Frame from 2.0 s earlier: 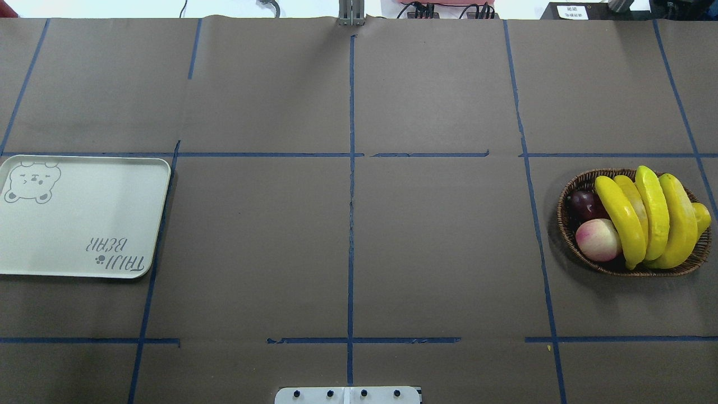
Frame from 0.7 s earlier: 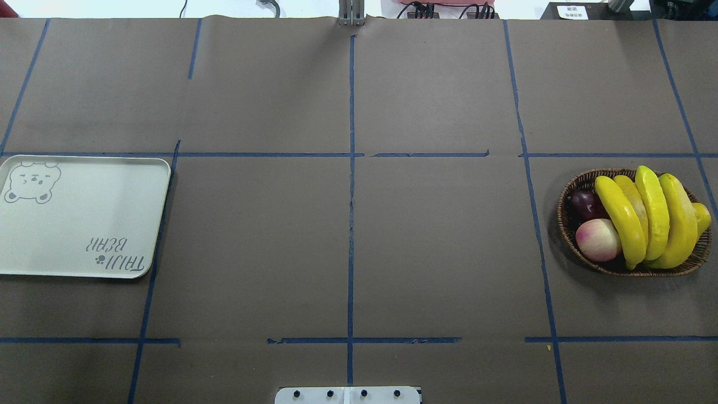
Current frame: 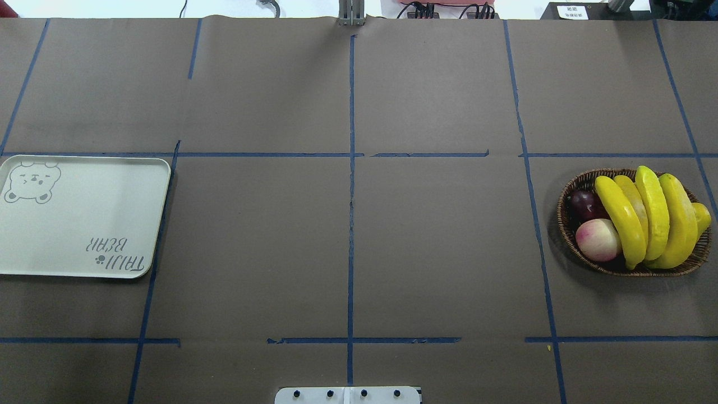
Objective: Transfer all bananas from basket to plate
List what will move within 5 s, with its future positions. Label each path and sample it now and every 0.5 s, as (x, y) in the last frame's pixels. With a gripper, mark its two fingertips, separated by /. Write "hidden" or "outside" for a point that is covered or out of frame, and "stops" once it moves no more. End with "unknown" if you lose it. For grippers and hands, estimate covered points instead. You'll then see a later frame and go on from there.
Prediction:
yellow banana: (624, 219) (624, 219) (624, 219) (624, 219) (624, 219) (624, 219) (624, 219) (624, 219) (624, 219) (626, 217) (616, 206)
robot's right gripper: outside outside outside (665, 134)/(708, 128) (621, 183)/(666, 175) (611, 215)/(655, 207) (606, 232)/(648, 224) (609, 236)/(647, 228) (611, 235)/(646, 228) (617, 231)/(635, 228) (630, 224)/(648, 221)

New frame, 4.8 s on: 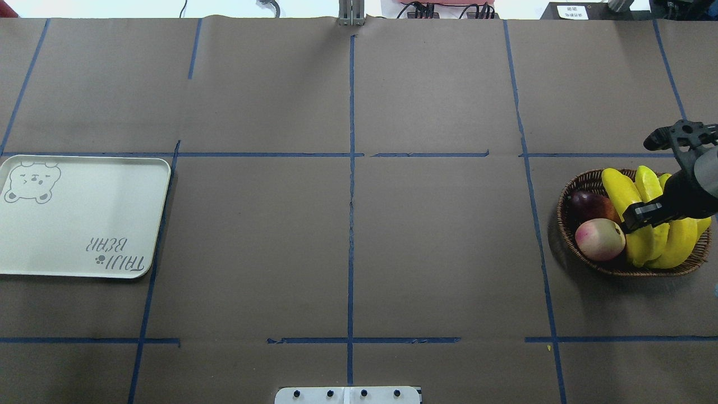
yellow banana: (629, 214) (598, 194) (505, 183) (413, 175) (373, 181) (343, 199) (336, 208) (333, 212) (335, 213) (330, 206) (264, 192)
robot's left gripper: outside outside outside (50, 133)/(82, 115) (177, 138)/(201, 103) (277, 156)/(302, 119) (317, 187)/(343, 152) (326, 197)/(353, 164) (333, 194)/(352, 170) (336, 187)/(346, 174) (287, 167)/(297, 156)
robot's right gripper: (625, 228)/(643, 224) (601, 209)/(619, 207) (477, 183)/(495, 184) (401, 185)/(418, 188) (362, 192)/(378, 197) (332, 212)/(348, 216) (323, 222)/(339, 226) (322, 223)/(339, 227) (323, 223)/(339, 227) (316, 219)/(350, 230) (319, 209)/(357, 222)

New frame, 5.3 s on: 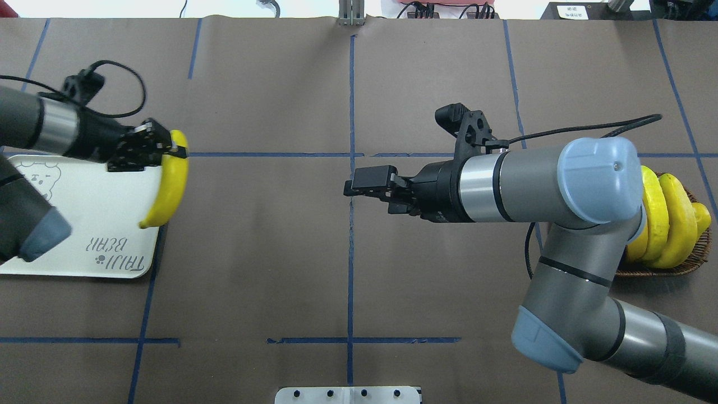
yellow banana: (169, 182) (57, 201) (23, 211) (20, 215) stops
robot's left gripper: (181, 162)/(192, 154) (52, 184)/(65, 180) (16, 192)/(31, 189) outside/(30, 191) outside/(41, 186) (4, 186)/(47, 179) (5, 184)/(49, 177) stops
robot's right gripper: (346, 190)/(387, 206) (407, 167)/(453, 174) (476, 159)/(524, 150) (542, 140)/(589, 129) (628, 142)/(672, 126) (685, 184)/outside (690, 216)/outside (674, 237)/(714, 237) (672, 239)/(708, 238) (669, 236)/(698, 235) (675, 236)/(689, 236)

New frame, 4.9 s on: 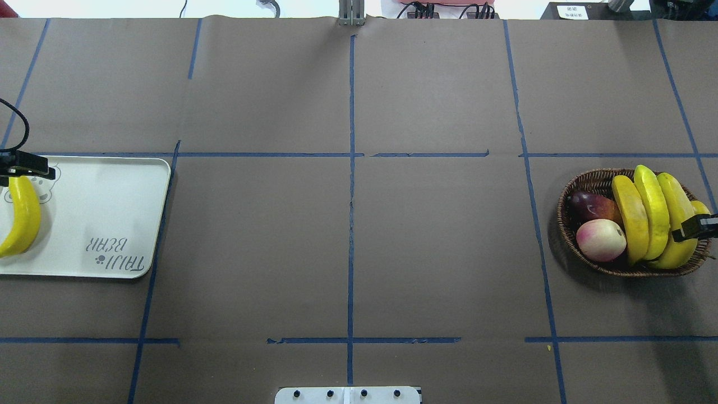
curved yellow banana: (678, 222) (691, 214) (695, 187) (610, 144) (459, 162) (362, 193) (350, 201) (344, 205) (324, 196) (304, 187) (219, 196)
robot's left gripper: (8, 181)/(52, 174) (8, 180)/(52, 174) (12, 179)/(55, 172) (65, 155)/(104, 140) (191, 149)/(220, 117) (282, 166)/(314, 134) (324, 178)/(357, 147) (342, 192)/(372, 167) (353, 185)/(365, 177) (329, 167)/(341, 158) (206, 160)/(218, 153)
robot's right gripper: (674, 236)/(690, 236) (689, 228)/(703, 228) outside (600, 155)/(612, 157) (428, 181)/(442, 183) (352, 214)/(368, 214) (342, 219)/(358, 219) (341, 220)/(357, 220) (335, 219)/(366, 219) (344, 202)/(390, 203) (420, 149)/(467, 157)

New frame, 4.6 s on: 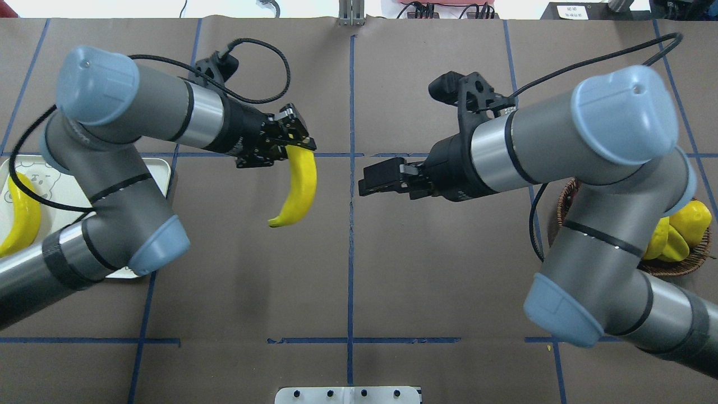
curved yellow banana: (298, 184) (185, 201) (72, 219) (61, 226) (74, 225) stops
robot's left gripper: (299, 157)/(311, 148) (165, 170)/(178, 164) (61, 202)/(76, 200) (51, 207)/(69, 204) (37, 204)/(82, 197) (59, 190)/(106, 183) (71, 183)/(117, 175) (77, 179)/(122, 171) stops
robot's right gripper: (363, 187)/(410, 191) (443, 139)/(492, 145) (505, 138)/(556, 133) (532, 139)/(582, 133) (565, 149)/(614, 140) (622, 186)/(667, 172) (651, 214)/(695, 208) (651, 216)/(695, 217) (650, 216)/(688, 218) (648, 216)/(683, 218) (648, 219)/(678, 221)

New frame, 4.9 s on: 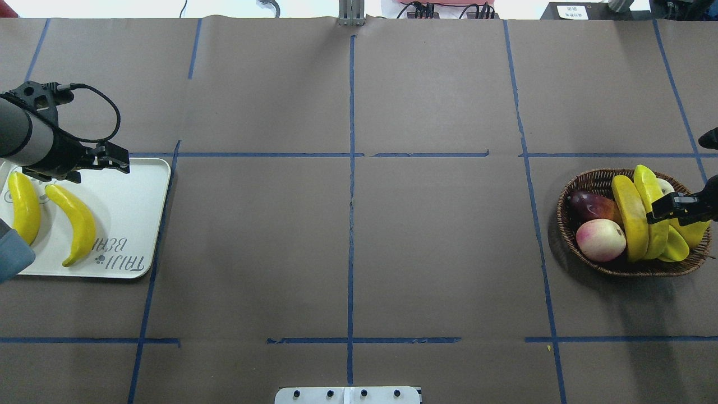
bright yellow banana: (653, 212) (654, 212) (655, 212) (661, 205) (669, 196) (683, 182) (640, 161) (519, 149) (411, 176) (367, 193) (341, 207)
robot's left gripper: (81, 177)/(126, 169) (81, 177)/(126, 169) (81, 177)/(126, 169) (81, 177)/(127, 168) (82, 176)/(127, 168) (83, 175)/(128, 166) (85, 176)/(130, 166) (141, 156)/(182, 139) (215, 151)/(246, 123) (287, 165)/(315, 131) (322, 194)/(351, 161)
robot's right gripper: (648, 219)/(678, 220) (649, 221)/(676, 222) (651, 222)/(676, 223) (655, 223)/(670, 223) (658, 216)/(674, 217) (687, 190)/(702, 192) (662, 174)/(675, 174) (510, 154)/(524, 154) (403, 190)/(420, 190) (344, 222)/(362, 222) (337, 225)/(354, 225)

